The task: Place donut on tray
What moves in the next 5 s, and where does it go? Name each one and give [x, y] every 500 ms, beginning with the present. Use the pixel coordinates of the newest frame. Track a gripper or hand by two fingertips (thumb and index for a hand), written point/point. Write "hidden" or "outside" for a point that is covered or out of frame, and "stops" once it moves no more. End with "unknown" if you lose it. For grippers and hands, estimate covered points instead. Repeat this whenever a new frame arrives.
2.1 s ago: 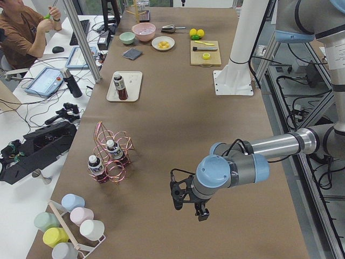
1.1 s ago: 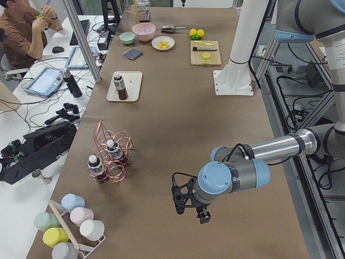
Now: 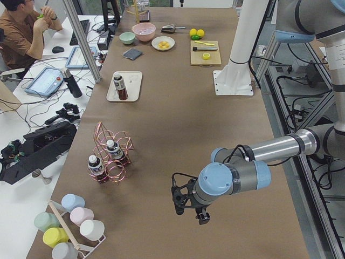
left gripper: [182, 6]/[182, 5] [181, 6]/[181, 5] outside outside outside outside [169, 26]/[170, 24] [169, 31]/[170, 29] [168, 38]/[169, 36] stops

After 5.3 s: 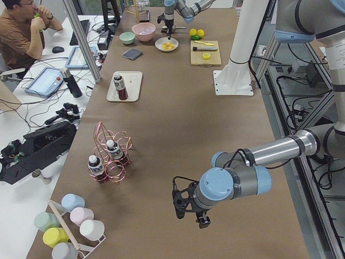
white round plate: [167, 44] [159, 50] [151, 56] [142, 65] [132, 73] [128, 76] [127, 78] stops
yellow donut: [168, 46] [160, 52] [152, 59] [142, 67] [131, 76] [128, 79] [126, 81] stops
left gripper: [169, 39]/[170, 38] [163, 45]/[164, 43] [158, 51]/[159, 49] [150, 59]/[151, 57] [142, 68]/[143, 66] [137, 70]/[140, 69] [133, 70]/[139, 69] [130, 70]/[137, 69] [135, 61]/[143, 59] [144, 49]/[151, 48] [157, 36]/[160, 34]

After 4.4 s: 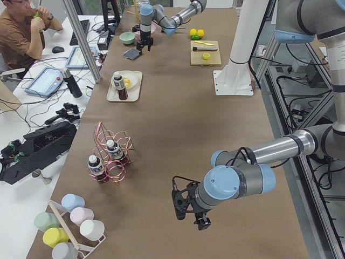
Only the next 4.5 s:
green-handled rod tool: [38, 11] [38, 11] [38, 11] [39, 11] [39, 11] [39, 11] [34, 13] [32, 15] [32, 18] [32, 20]
right gripper: [204, 230]/[203, 227] [204, 230]/[203, 228] [205, 231]/[204, 228] [206, 229]/[205, 226] [207, 227]/[206, 224] [205, 223]/[204, 220] [193, 210]/[192, 207] [188, 205]/[188, 202] stops
left gripper: [141, 52]/[149, 51] [153, 39]/[158, 37] [165, 27]/[167, 25] [169, 21]/[170, 20] [174, 15]/[174, 14] [177, 11]/[177, 10] stops
hand on the left: [37, 17]/[42, 19] [37, 17]/[42, 19] [37, 17]/[42, 19] [37, 17]/[42, 19] [38, 17]/[42, 19] [37, 18]/[41, 20] [32, 20]/[36, 22] [30, 23]/[35, 25] [30, 27]/[35, 27] [30, 31]/[35, 30]
hand on the right: [36, 9]/[38, 8] [36, 9]/[38, 8] [36, 8]/[38, 8] [36, 7]/[39, 8] [37, 6]/[40, 8] [36, 6]/[40, 8] [34, 10]/[37, 9] [32, 12]/[36, 10] stops

